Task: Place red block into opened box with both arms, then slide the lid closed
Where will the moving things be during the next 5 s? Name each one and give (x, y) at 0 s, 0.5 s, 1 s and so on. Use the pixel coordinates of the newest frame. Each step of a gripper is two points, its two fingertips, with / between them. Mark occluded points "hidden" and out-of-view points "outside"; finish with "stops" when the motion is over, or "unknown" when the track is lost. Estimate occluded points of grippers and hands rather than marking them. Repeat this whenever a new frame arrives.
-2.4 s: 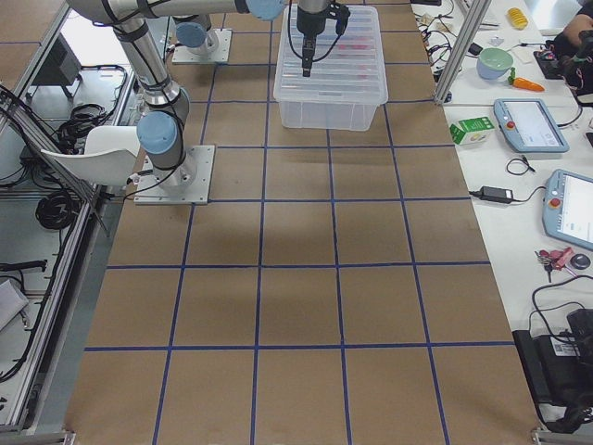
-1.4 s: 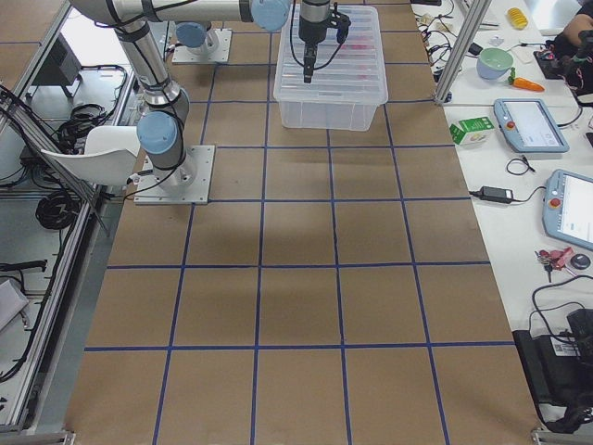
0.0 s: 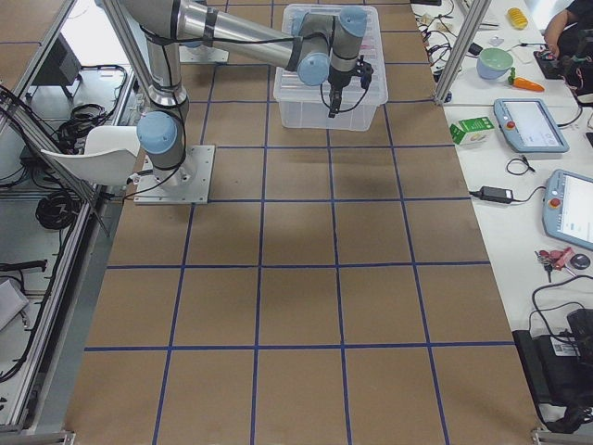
clear plastic box lid: (331, 53) (331, 55) (331, 57) (331, 60) (331, 63) (331, 67) (331, 71) (331, 75) (330, 79) stops
robot's right gripper: (332, 99)/(331, 117) (333, 104)/(332, 122) (334, 107)/(333, 125) (334, 112)/(333, 129) (335, 118)/(333, 135) (333, 119)/(332, 136) (332, 121)/(332, 139) (333, 128)/(334, 146) (333, 133)/(336, 152) (332, 138)/(336, 158) (332, 125)/(335, 145)

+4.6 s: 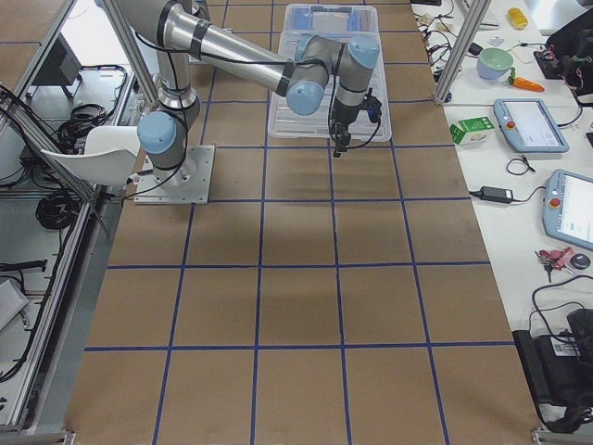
robot's left gripper: outside outside outside outside outside (319, 4)/(320, 11) (321, 15)/(322, 21) (317, 22)/(318, 27) (319, 22)/(320, 26) (321, 10)/(321, 13) outside
robot's right gripper: (332, 138)/(336, 158) (331, 122)/(334, 142) (321, 99)/(322, 119) (314, 96)/(315, 115) (312, 89)/(312, 108) (311, 79)/(310, 98) (308, 80)/(307, 98) (306, 82)/(305, 100) (307, 82)/(305, 100) (307, 77)/(305, 96) (304, 73)/(302, 92)

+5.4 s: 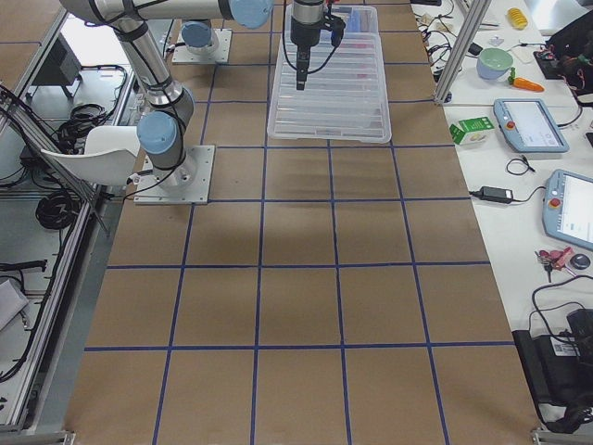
robot's left gripper: (330, 1)/(330, 4) (324, 26)/(324, 30) (318, 42)/(318, 46) (312, 48)/(312, 52) (311, 51)/(311, 56) (315, 40)/(315, 49) (319, 9)/(320, 19) outside outside outside outside
robot's right gripper: (302, 72)/(300, 90) (301, 71)/(299, 89) (301, 71)/(299, 90) (301, 71)/(299, 89) (301, 71)/(299, 89) (301, 71)/(299, 89) (302, 73)/(300, 91) (311, 101)/(306, 121) (323, 133)/(318, 153) (323, 144)/(319, 163) (327, 145)/(324, 165)

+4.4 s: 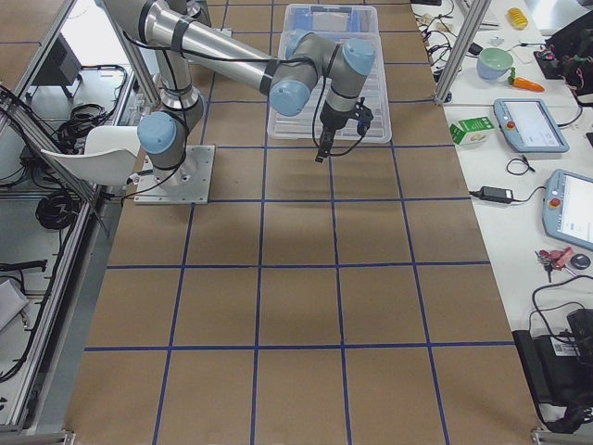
clear plastic box lid: (330, 84) (330, 82) (331, 79) (330, 72) (330, 63) (330, 56) stops
robot's right gripper: (323, 143)/(319, 163) (326, 146)/(323, 166) (328, 139)/(326, 158) (332, 125)/(332, 145) (331, 115)/(334, 133) (329, 108)/(332, 126) (327, 106)/(331, 123) (328, 104)/(333, 122) (330, 101)/(334, 119) (332, 98)/(336, 116) (327, 79)/(330, 98)

